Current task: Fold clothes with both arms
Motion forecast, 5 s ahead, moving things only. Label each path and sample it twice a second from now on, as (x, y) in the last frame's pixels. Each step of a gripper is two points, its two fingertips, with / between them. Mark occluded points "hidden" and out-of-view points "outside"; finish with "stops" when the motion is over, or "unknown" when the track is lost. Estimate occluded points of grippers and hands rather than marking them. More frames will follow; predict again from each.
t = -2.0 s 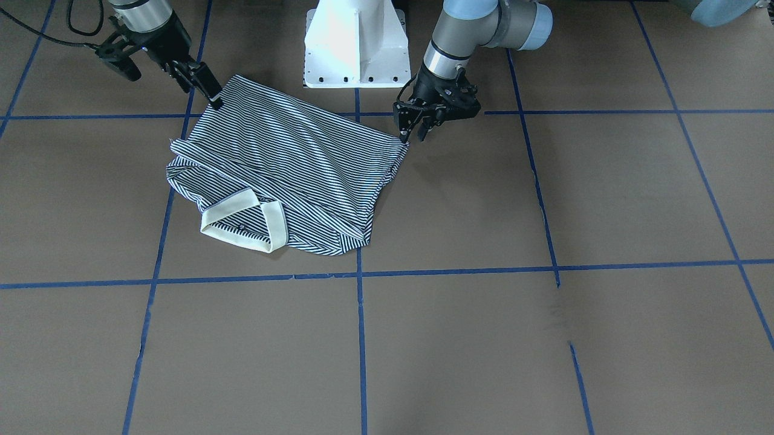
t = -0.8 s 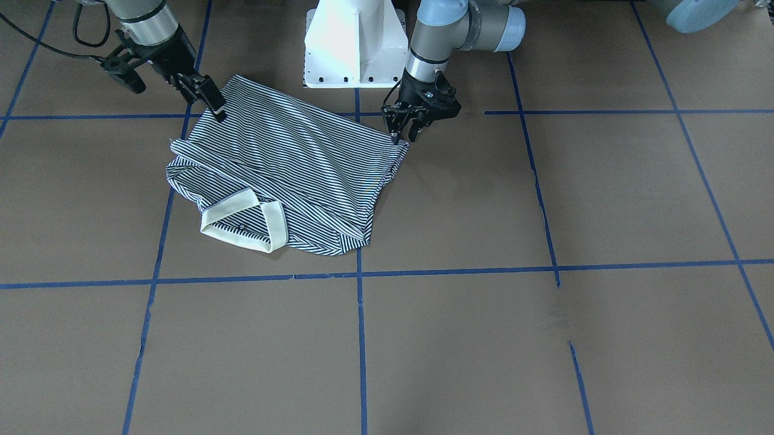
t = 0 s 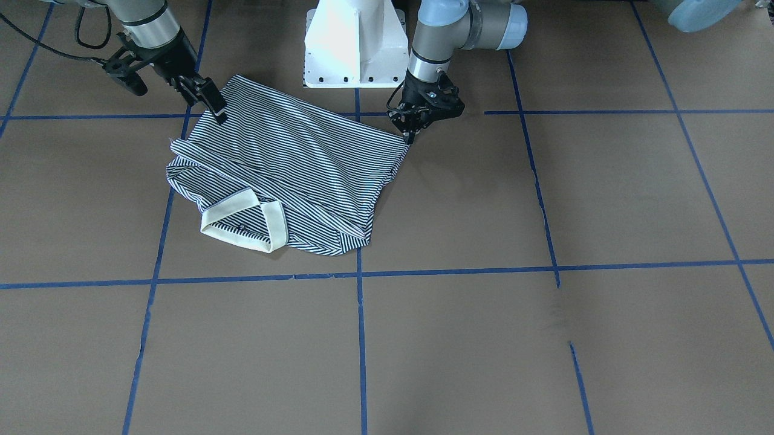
striped shirt with white collar: (284, 169) (325, 189) (359, 210) (377, 233) (383, 242) stops
robot's left gripper: (411, 146)/(410, 146) (449, 184)/(448, 184) (472, 296)/(472, 296) (485, 334)/(483, 334) (504, 279)/(488, 281) (510, 263)/(493, 265) (510, 261)/(493, 263) (508, 259)/(491, 261) (505, 256)/(488, 257) stops
robot's right gripper: (225, 122)/(198, 105) (229, 121)/(201, 105) (230, 121)/(203, 105) (246, 126)/(219, 112) (311, 144)/(279, 132) (359, 141)/(320, 136) (366, 138)/(326, 138) (360, 141)/(322, 142) (337, 141)/(299, 141) (295, 141)/(255, 143) (339, 152)/(298, 156)

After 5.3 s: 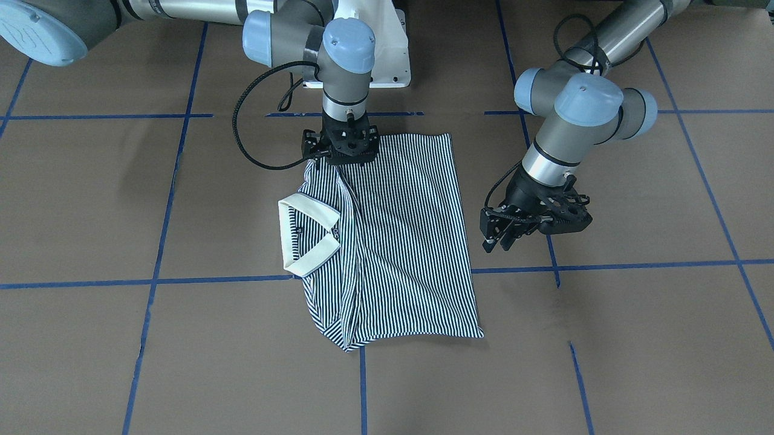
robot's left gripper: (502, 251)/(486, 253) (503, 248)/(487, 249) (503, 246)/(486, 247) (501, 244)/(484, 245) (502, 237)/(485, 238) (503, 232)/(487, 232) (503, 231)/(487, 232) (503, 230)/(486, 231) stops
robot's right gripper: (360, 163)/(320, 167) (356, 178)/(316, 180) (339, 186)/(299, 188) (295, 184)/(253, 189) (334, 197)/(291, 201) (357, 218)/(315, 221) (338, 233)/(296, 235) (307, 237)/(262, 240) (323, 235)/(276, 238) (356, 267)/(311, 268) (352, 290)/(307, 290)

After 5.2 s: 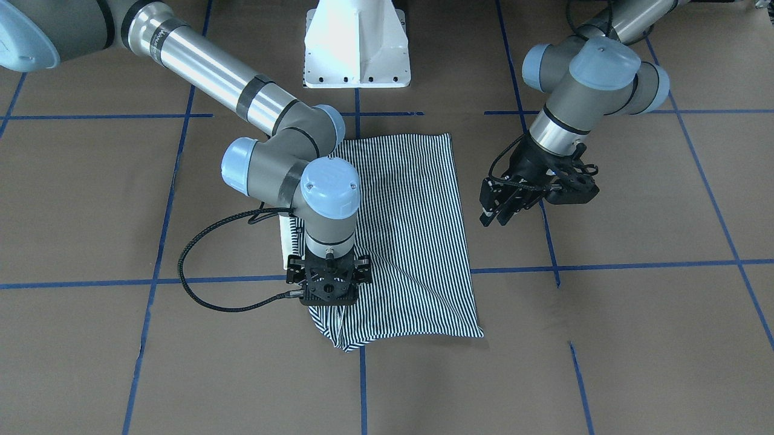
robot's left gripper: (499, 226)/(483, 227) (499, 224)/(483, 225) (498, 221)/(481, 222) (498, 221)/(481, 221) (498, 220)/(481, 221) (498, 220)/(481, 220) (502, 217)/(485, 218) (502, 217)/(486, 218) (502, 217)/(485, 217) (476, 178)/(460, 180) (452, 141)/(438, 145)
robot's right gripper: (341, 296)/(295, 297) (325, 284)/(279, 286) (331, 212)/(287, 207) (344, 172)/(314, 162) (342, 162)/(316, 152) (339, 158)/(317, 149) (336, 156)/(316, 148) (332, 155)/(318, 149) (329, 149)/(328, 149) (326, 145)/(325, 144) (326, 143)/(325, 143)

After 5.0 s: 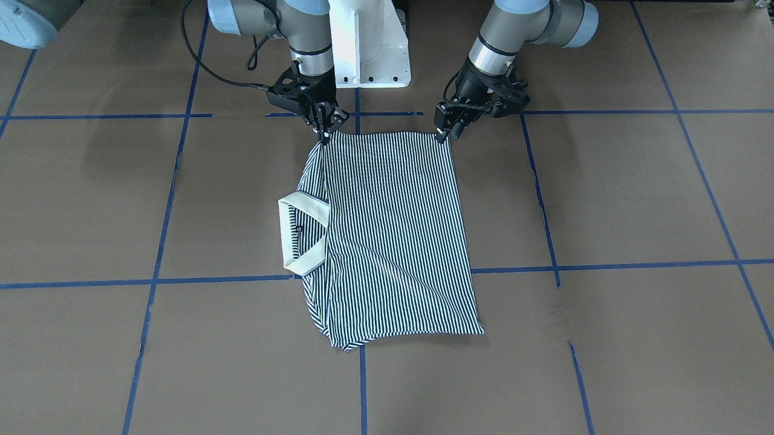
striped shirt with white collar: (383, 239) (383, 239) (383, 239) (382, 236) (376, 221) (370, 206) (367, 209) (366, 220) (366, 231) (366, 237) (368, 240)
robot's left gripper: (452, 141)/(438, 145) (448, 138)/(434, 142) (448, 136)/(435, 141) (449, 137)/(437, 142) (438, 134)/(437, 134) (426, 100)/(425, 100) (418, 88)/(418, 88) (436, 143)/(435, 143) (446, 169)/(446, 169) (449, 225)/(448, 225) (476, 285)/(466, 288)
robot's right gripper: (326, 143)/(325, 143) (327, 142)/(326, 142) (327, 142)/(326, 142) (327, 142)/(326, 142) (326, 142)/(325, 141) (310, 106)/(309, 106) (296, 107)/(295, 106) (297, 157)/(297, 157) (309, 204)/(308, 203) (312, 244)/(311, 243) (320, 305)/(301, 289)

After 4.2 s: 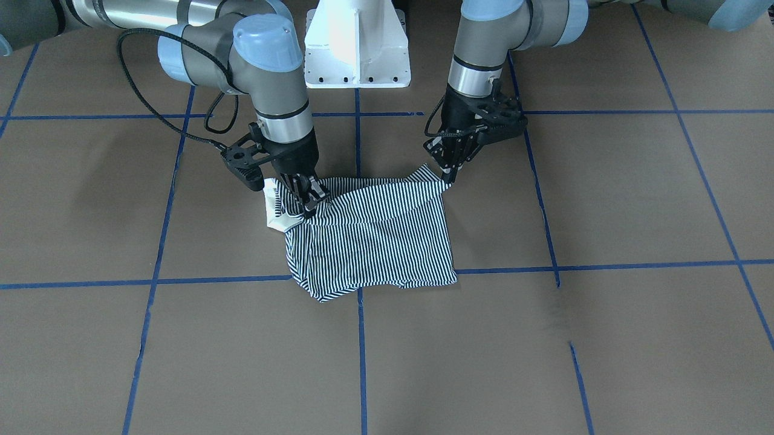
robot's left gripper: (447, 184)/(446, 184) (460, 256)/(459, 256) (477, 281)/(465, 283) (495, 243)/(483, 244) (602, 223)/(589, 221) (773, 209)/(757, 205) outside outside outside outside outside
robot's right gripper: (310, 216)/(310, 215) (316, 267)/(315, 265) (311, 312)/(284, 289) (246, 288)/(208, 269) (86, 267)/(37, 263) outside outside outside outside outside outside

